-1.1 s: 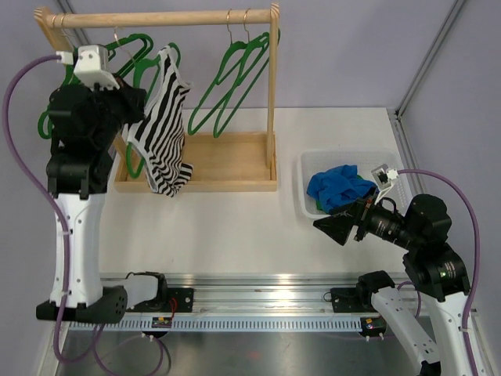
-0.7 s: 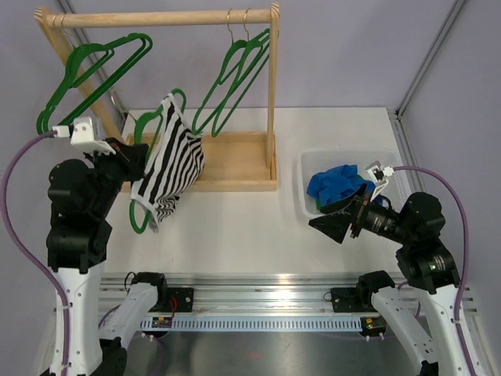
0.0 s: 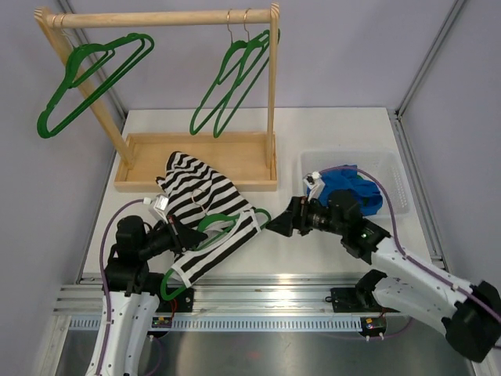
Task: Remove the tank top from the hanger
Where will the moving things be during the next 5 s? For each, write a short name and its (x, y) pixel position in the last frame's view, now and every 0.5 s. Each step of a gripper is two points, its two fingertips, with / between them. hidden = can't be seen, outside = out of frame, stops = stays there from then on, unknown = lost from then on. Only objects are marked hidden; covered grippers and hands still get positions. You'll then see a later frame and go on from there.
black and white striped tank top: (207, 213) (207, 213) (208, 213) (215, 205) (214, 201) (214, 208) (218, 234) (226, 253) (236, 256) stops
green plastic hanger: (213, 245) (214, 245) (215, 244) (215, 236) (214, 214) (206, 186) (186, 149) (163, 127) (147, 149) (158, 149) (167, 109)
robot's left gripper: (206, 234)/(207, 234) (209, 236)/(209, 236) (209, 235)/(209, 235) (205, 238)/(206, 238) (203, 235)/(203, 235) (165, 197)/(166, 198) (134, 147)/(134, 147) (161, 170)/(161, 171) (142, 174)/(142, 174) (154, 159)/(155, 158) (161, 101)/(161, 101)
robot's right gripper: (267, 224)/(280, 221) (245, 218)/(255, 215) (259, 215)/(259, 215) (277, 188)/(277, 188) (275, 207)/(275, 207) (265, 238)/(265, 238) (280, 235)/(280, 235) (282, 235)/(282, 235) (279, 231)/(279, 231) (263, 239)/(282, 226) (273, 241)/(293, 228)

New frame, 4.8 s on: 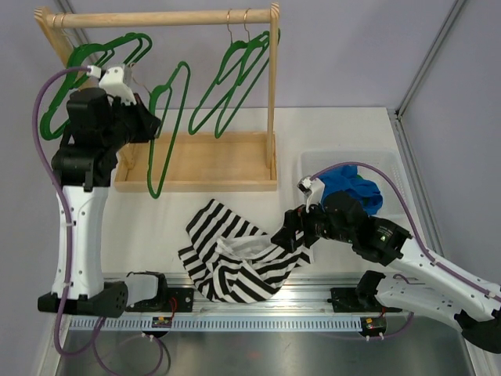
black and white striped tank top: (238, 256) (238, 256) (238, 256) (238, 256) (238, 256) (238, 255) (242, 246) (283, 200) (335, 173) (344, 190) (344, 190)
green plastic hanger: (165, 125) (173, 84) (184, 70) (183, 76) (178, 83) (187, 75) (179, 80) (183, 77) stops
robot's left gripper: (158, 121)/(159, 121) (163, 73)/(164, 73) (176, 61)/(177, 61) (181, 68)/(184, 69) (140, 94)/(175, 93) (138, 191)/(168, 187) (135, 200)/(166, 194) (128, 202)/(158, 194) (127, 202)/(158, 194) (126, 202)/(157, 194) (123, 204)/(154, 194)
robot's right gripper: (272, 239)/(292, 226) (274, 243)/(293, 230) (272, 245)/(291, 231) (268, 246)/(287, 233) (251, 252)/(270, 239) (227, 268)/(245, 249) (244, 251)/(244, 251) (286, 174)/(286, 174) (362, 142)/(362, 142) (339, 187)/(339, 187) (328, 171)/(353, 175)

